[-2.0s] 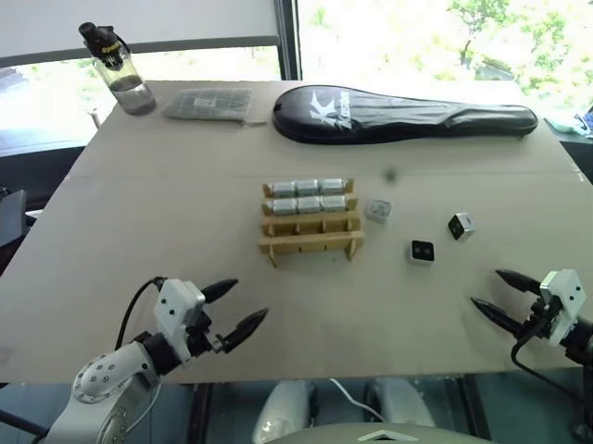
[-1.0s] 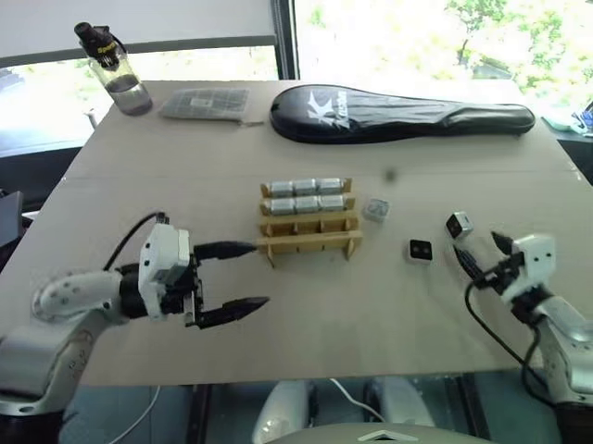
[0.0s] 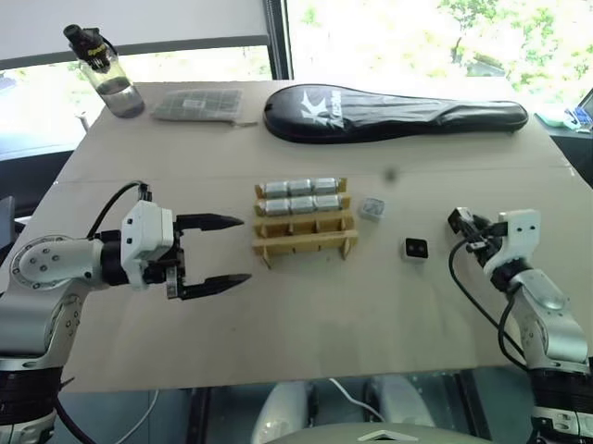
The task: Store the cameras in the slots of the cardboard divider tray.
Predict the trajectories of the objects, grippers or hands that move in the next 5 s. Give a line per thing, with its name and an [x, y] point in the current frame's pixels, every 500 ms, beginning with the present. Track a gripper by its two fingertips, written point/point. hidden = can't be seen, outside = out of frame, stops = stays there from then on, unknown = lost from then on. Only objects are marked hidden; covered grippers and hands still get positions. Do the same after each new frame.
black and silver cube camera: [460, 220] [339, 174] [274, 212] [269, 225] [273, 226] [276, 227] [279, 228] [279, 228] [279, 228] [279, 228] hidden
black and silver cube camera: [419, 252] [419, 252] hidden hidden hidden hidden [419, 252] [419, 252] [418, 251] [403, 243] [339, 217]
left gripper: [245, 222]/[252, 276] [203, 228]/[218, 275] [168, 249]/[187, 296] [160, 248]/[182, 295] [177, 241]/[196, 288] [198, 234]/[213, 282] [220, 227]/[232, 275] [221, 225]/[231, 274] [218, 230]/[229, 279] [230, 224]/[241, 270] [279, 205]/[291, 239]
right gripper: [470, 215]/[456, 220] [345, 160]/[331, 175] [277, 196]/[266, 217] [271, 211]/[260, 232] [309, 213]/[298, 236] [354, 214]/[344, 240] [412, 221]/[398, 248] [419, 238]/[410, 268] [421, 238]/[413, 267] [403, 232]/[396, 255] [338, 206]/[335, 229]

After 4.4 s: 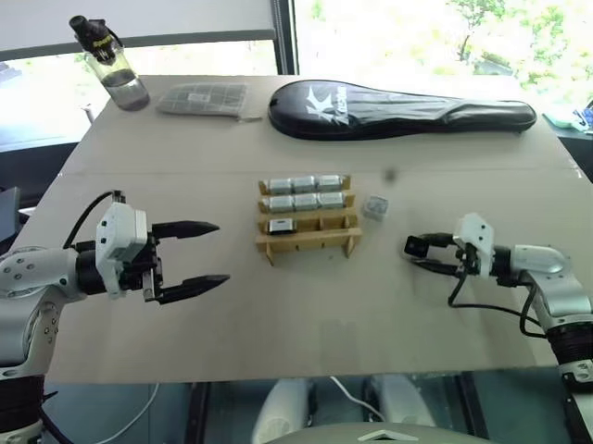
black and silver cube camera: [416, 249] [352, 222] [304, 202] [312, 205] [312, 204] [306, 196] [300, 190] [315, 197] [317, 211] [317, 218] [311, 222]
left gripper: [221, 228]/[231, 277] [269, 209]/[281, 245] [309, 191]/[324, 217] [307, 196]/[329, 211] [307, 196]/[326, 208] [303, 189]/[320, 203] [298, 183]/[314, 194] [313, 190]/[329, 203] [315, 202]/[329, 218] [314, 209]/[329, 223] [284, 211]/[292, 234]
right gripper: [416, 238]/[409, 260] [351, 211]/[347, 234] [303, 191]/[302, 216] [311, 192]/[310, 219] [323, 194]/[319, 240] [412, 247]/[396, 290] [477, 279]/[456, 325] [467, 279]/[447, 327] [467, 276]/[444, 322] [468, 275]/[445, 320] [470, 263]/[445, 302]

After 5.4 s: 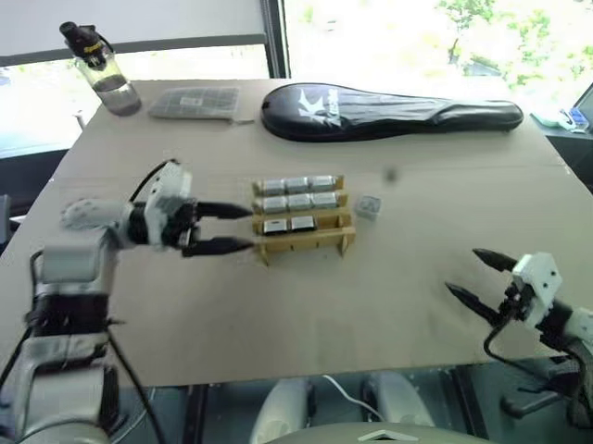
plastic-wrapped silver cube camera: [374, 209] [374, 209] [368, 207] [368, 194] [369, 179] [344, 183] [330, 192] [316, 200] [319, 202] [328, 202] [337, 202]
left gripper: [254, 213]/[255, 244] [222, 236]/[234, 268] [214, 241]/[229, 274] [245, 214]/[258, 241] [284, 179]/[296, 197] [308, 176]/[318, 190] [308, 180]/[319, 194] [308, 183]/[320, 198] [314, 186]/[327, 201] [325, 188]/[335, 204] [335, 191]/[344, 207]
right gripper: [472, 250]/[445, 283] [408, 206]/[390, 234] [381, 195]/[366, 224] [376, 181]/[365, 210] [375, 165]/[367, 192] [351, 168]/[345, 197] [338, 173]/[334, 207] [326, 178]/[324, 216] [356, 199]/[350, 246] [403, 234]/[389, 280] [451, 269]/[428, 313]

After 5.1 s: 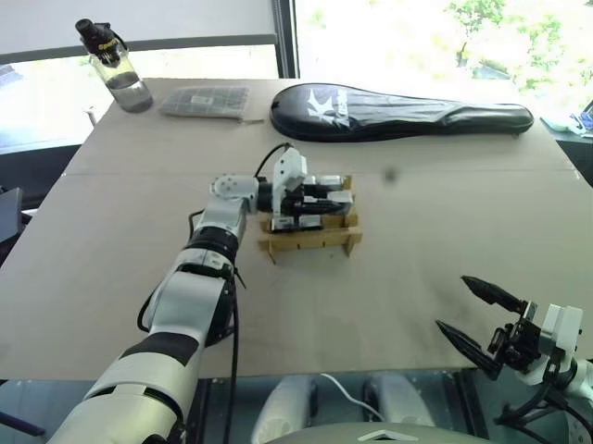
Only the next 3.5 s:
plastic-wrapped silver cube camera: [339, 203] [336, 204] [334, 206] [335, 210] [335, 218] [332, 222] stops
left gripper: [337, 191]/[346, 207] [333, 193]/[342, 209] [331, 195]/[340, 211] [333, 198]/[341, 215] [335, 201]/[341, 224] [324, 202]/[329, 233] [259, 235]/[276, 258] [227, 287]/[255, 303]
right gripper: [461, 277]/[435, 320] [461, 276]/[435, 318] [462, 275]/[436, 317] [464, 275]/[438, 316] [465, 275]/[438, 316] [467, 274]/[440, 315] [463, 266]/[437, 303] [468, 287]/[442, 320]

